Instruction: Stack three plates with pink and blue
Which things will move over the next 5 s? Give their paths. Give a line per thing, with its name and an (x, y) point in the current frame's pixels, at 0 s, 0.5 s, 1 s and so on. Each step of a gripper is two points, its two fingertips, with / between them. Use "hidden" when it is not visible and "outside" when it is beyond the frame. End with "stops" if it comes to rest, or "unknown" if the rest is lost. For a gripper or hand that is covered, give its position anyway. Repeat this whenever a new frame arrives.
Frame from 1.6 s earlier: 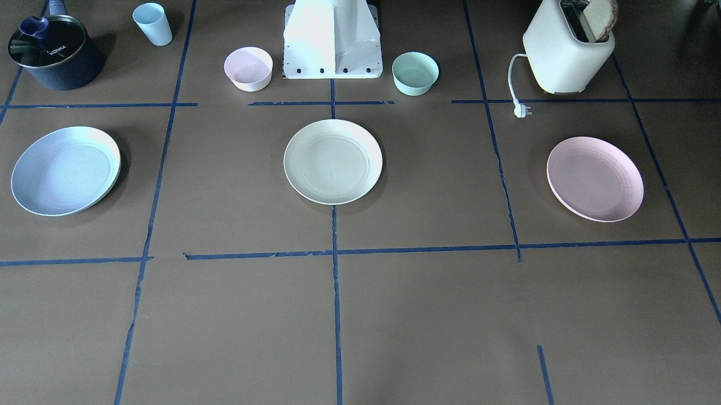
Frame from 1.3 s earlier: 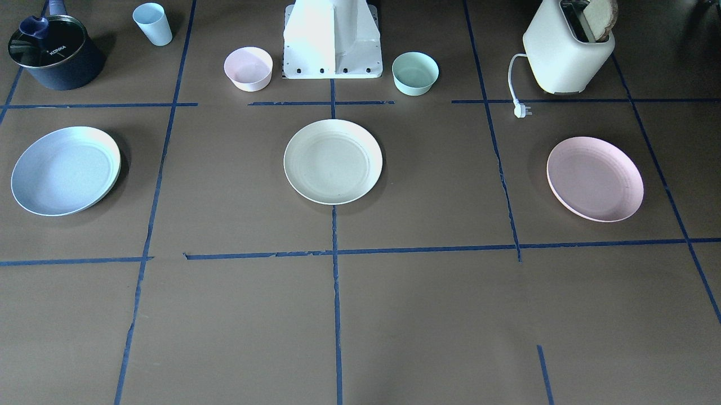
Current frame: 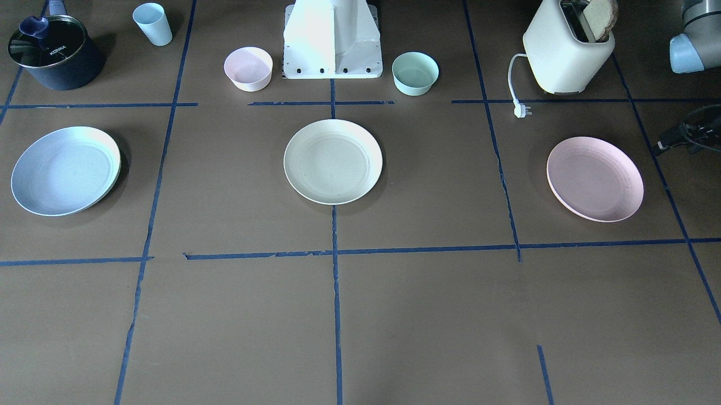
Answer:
pink plate: (595, 179) (595, 179) (574, 177) (504, 170) (434, 163) (385, 160) (342, 160) (332, 160) stops
robot's left gripper: (685, 153)/(652, 154) (648, 172)/(618, 174) (636, 178)/(616, 180) (611, 183)/(609, 183) (502, 167)/(501, 167) (392, 148)/(391, 148) (382, 146)/(363, 140) (413, 150)/(378, 139) (480, 171)/(443, 162) (502, 169)/(466, 162) (501, 164)/(464, 156)
robot's right gripper: outside outside outside outside outside outside outside outside outside (4, 163)/outside (18, 174)/outside

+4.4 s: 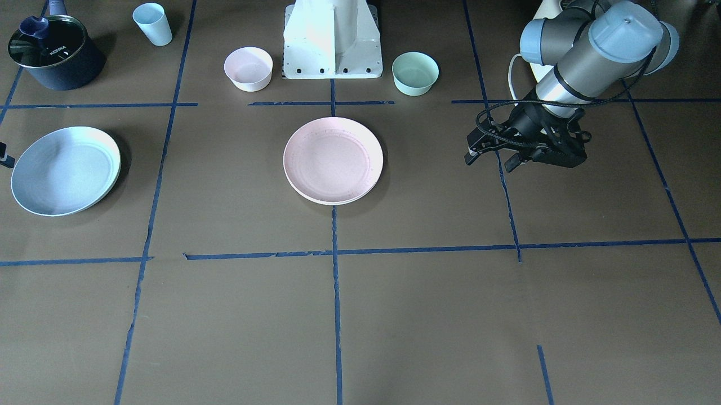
light blue plate: (65, 171) (65, 171) (65, 171) (86, 172) (132, 173) (196, 170) (336, 149) (338, 152) (337, 154) (335, 157) (332, 159)
robot's left gripper: (502, 170)/(465, 163) (501, 165)/(464, 157) (501, 163)/(464, 155) (501, 163)/(464, 155) (501, 162)/(464, 154) (512, 156)/(475, 147) (517, 155)/(481, 146) (517, 155)/(481, 146) (518, 156)/(482, 147) (564, 166)/(527, 159) (679, 198)/(635, 185)
robot's right gripper: outside (14, 172)/outside (23, 177)/outside (22, 178)/(2, 180) (25, 174)/(23, 174) (138, 169)/(136, 170) (281, 146)/(279, 146) (289, 147)/(287, 147) (290, 146)/(275, 147) (211, 156)/(179, 157) (57, 188)/(18, 191)

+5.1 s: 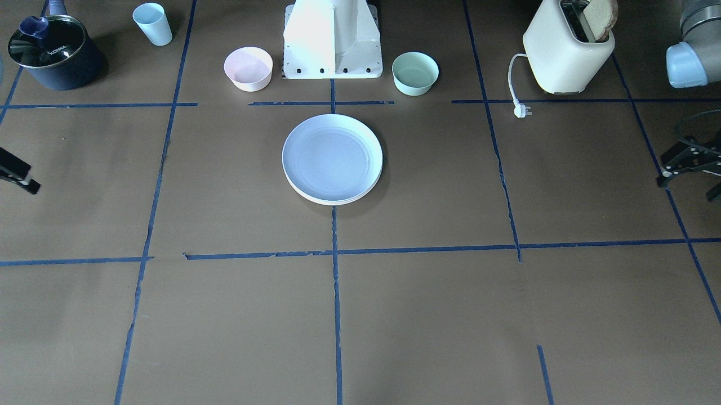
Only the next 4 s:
robot's left gripper: (704, 200)/(658, 186) outside outside outside outside outside outside outside outside
robot's right gripper: (24, 189)/outside outside outside outside outside stops

